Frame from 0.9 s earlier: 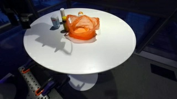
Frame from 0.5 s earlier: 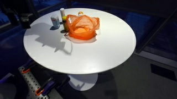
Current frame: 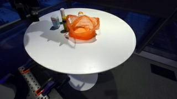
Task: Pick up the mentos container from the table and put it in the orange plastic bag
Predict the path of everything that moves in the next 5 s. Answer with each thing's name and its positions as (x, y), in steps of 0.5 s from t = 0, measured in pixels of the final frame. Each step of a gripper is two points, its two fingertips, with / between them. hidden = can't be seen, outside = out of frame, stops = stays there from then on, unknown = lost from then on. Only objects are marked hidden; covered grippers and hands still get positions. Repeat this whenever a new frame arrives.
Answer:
light blue mentos container: (55, 22) (55, 22) (55, 22) (55, 22) (55, 22) (55, 22) (55, 22) (56, 22) (58, 15) (61, 6) (70, 3)
black robot gripper: (24, 19)/(36, 21) (37, 11)/(47, 13) (43, 8)/(54, 10) (47, 8)/(59, 10) (46, 10)/(58, 11) (46, 11)/(58, 13) (48, 14)/(59, 17) (51, 18)/(58, 20) (53, 12)/(59, 13) (55, 4)/(61, 6) outside

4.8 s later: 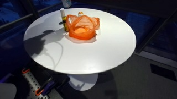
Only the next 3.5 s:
light blue mentos container: (66, 2) (75, 4) (78, 13) (79, 21) (81, 28) (84, 27) stops
black robot gripper: outside (71, 1)/(77, 2) (73, 9)/(79, 11) (75, 18)/(80, 20) (75, 23)/(82, 26) (69, 16)/(80, 20) outside outside

